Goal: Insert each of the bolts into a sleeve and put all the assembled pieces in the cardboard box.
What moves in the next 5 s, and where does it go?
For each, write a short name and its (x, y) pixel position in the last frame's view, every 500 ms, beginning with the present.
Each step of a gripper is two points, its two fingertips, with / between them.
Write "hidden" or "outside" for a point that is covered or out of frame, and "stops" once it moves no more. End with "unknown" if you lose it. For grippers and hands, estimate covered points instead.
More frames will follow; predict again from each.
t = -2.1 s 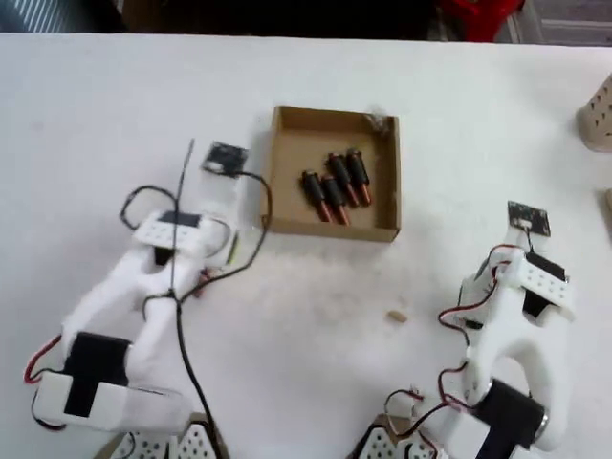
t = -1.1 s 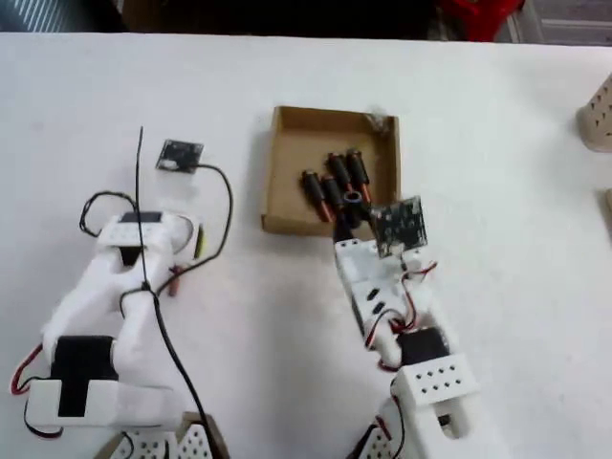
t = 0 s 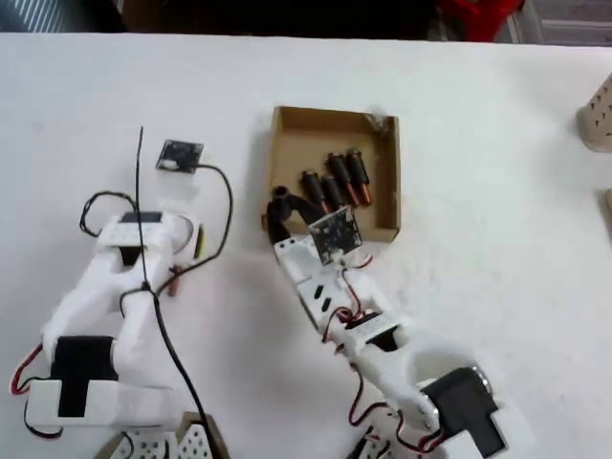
copper bolt: (178, 269) (177, 268) hidden hidden (228, 180) (264, 203) (259, 200) (259, 198) (273, 196) (275, 184) (280, 185)
black sleeve: (281, 202) (292, 249) stops
left gripper: (170, 257)/(196, 259) (172, 256)/(195, 258) (175, 235)/(195, 237) (184, 210)/(201, 212) (219, 181)/(236, 184) (255, 204)/(273, 209) (250, 201)/(268, 206) (249, 199)/(267, 204) (263, 197)/(281, 201) (266, 185)/(283, 188) (271, 186)/(289, 188)
right gripper: (272, 204)/(290, 198) (283, 251)/(301, 245) stops

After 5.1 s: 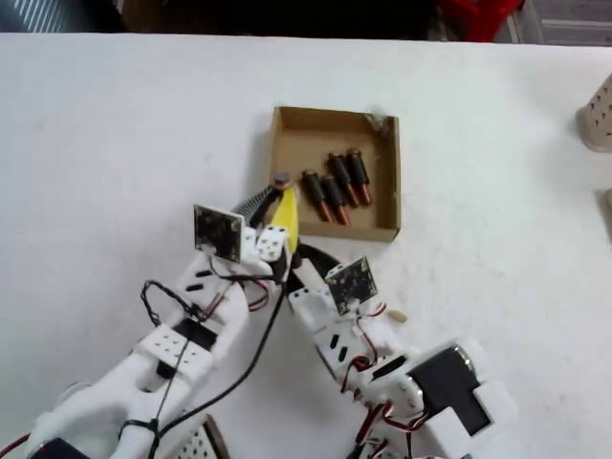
copper bolt: (281, 186) (289, 192) (285, 200) (283, 191) (281, 195) (287, 199) (291, 194) (290, 193) stops
left gripper: (273, 186)/(290, 188) (279, 193)/(295, 197) (277, 200)/(293, 203) (273, 192)/(290, 195) (272, 196)/(289, 199) (278, 199)/(295, 203) (282, 196)/(298, 199) stops

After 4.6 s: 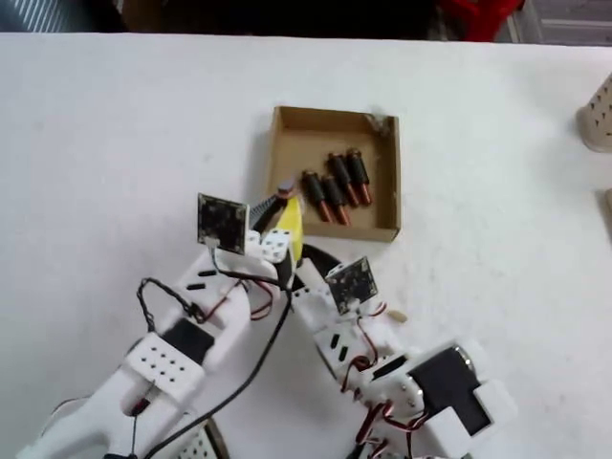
copper bolt: (286, 193) (285, 193) (281, 214) (287, 229) (294, 233) (298, 239) (301, 244) (301, 242) (326, 223) (356, 199) (372, 164)
black sleeve: hidden hidden hidden hidden hidden hidden (302, 252) (302, 252) (326, 233) (355, 208) (370, 170)
left gripper: (277, 195)/(294, 198) (277, 195)/(294, 198) (273, 217)/(291, 218) (278, 230)/(296, 233) (285, 234)/(302, 238) (279, 234)/(322, 252) (261, 231)/(317, 257) (196, 221)/(210, 228) (154, 242)/(160, 244) (118, 271)/(125, 272) (132, 287)/(139, 288)
right gripper: (283, 254)/(301, 249) (283, 254)/(301, 249) (282, 255)/(300, 250) (283, 254)/(301, 248) (288, 252)/(306, 247) (290, 251)/(309, 246) (292, 251)/(311, 245) (292, 251)/(312, 245) (316, 231)/(335, 226) (344, 208)/(365, 203) (361, 170)/(381, 168)

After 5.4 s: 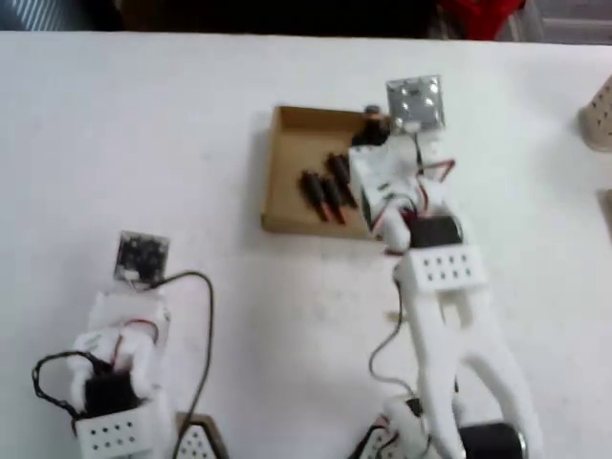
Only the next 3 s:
copper bolt: (373, 132) (368, 169) (371, 178) (374, 180) stops
black sleeve: (373, 132) hidden hidden (373, 171) stops
left gripper: (134, 289)/(141, 290) (136, 291)/(142, 292) (136, 291)/(142, 292) (136, 291)/(142, 292) (138, 293)/(144, 294) (141, 297)/(148, 298) (142, 297)/(148, 299)
right gripper: (362, 134)/(383, 131) (359, 162)/(377, 159) (360, 170)/(381, 167) (364, 169)/(387, 166) (371, 202)/(392, 199) (377, 259)/(395, 255) (379, 274)/(392, 270)

